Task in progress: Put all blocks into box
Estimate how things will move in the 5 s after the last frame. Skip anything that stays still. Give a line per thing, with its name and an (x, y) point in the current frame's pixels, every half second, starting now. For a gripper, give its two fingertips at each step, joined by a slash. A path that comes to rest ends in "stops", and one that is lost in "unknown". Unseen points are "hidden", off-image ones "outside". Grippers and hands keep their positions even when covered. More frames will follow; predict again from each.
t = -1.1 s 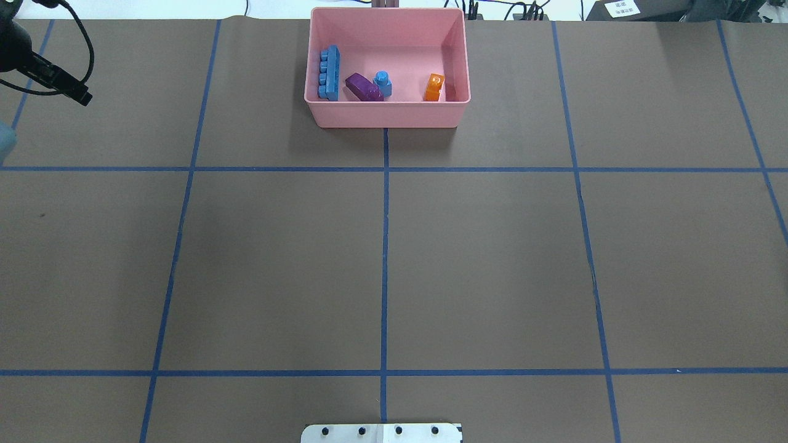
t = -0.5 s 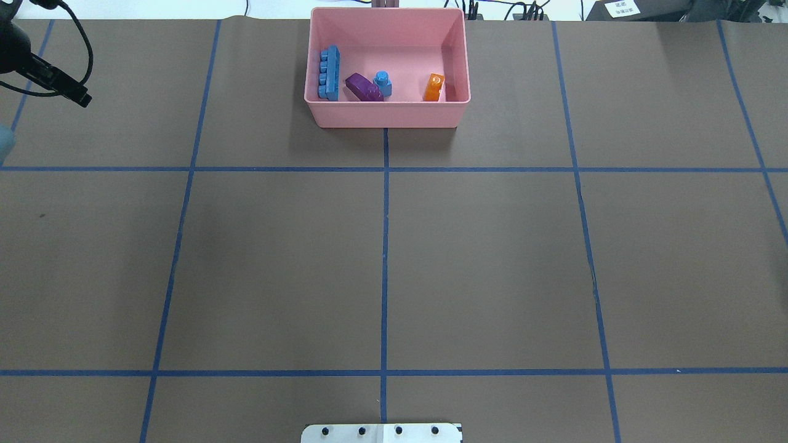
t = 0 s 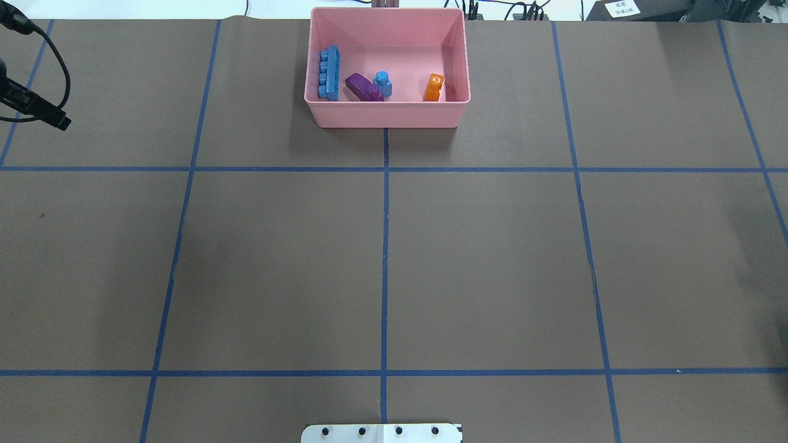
green block: hidden (757, 187) (678, 89) hidden hidden (408, 81) (415, 76) (419, 71) stops
robot's left gripper: (19, 101)/(64, 124) outside/(15, 136) outside outside outside outside outside outside outside outside outside
robot's right gripper: outside (745, 180)/(762, 177) (663, 90)/(681, 86) (546, 50)/(564, 48) (445, 32)/(463, 32) (397, 36)/(417, 37) (388, 27)/(433, 29) (437, 15)/(486, 13) (557, 33)/(604, 28) (694, 77)/(739, 71) outside

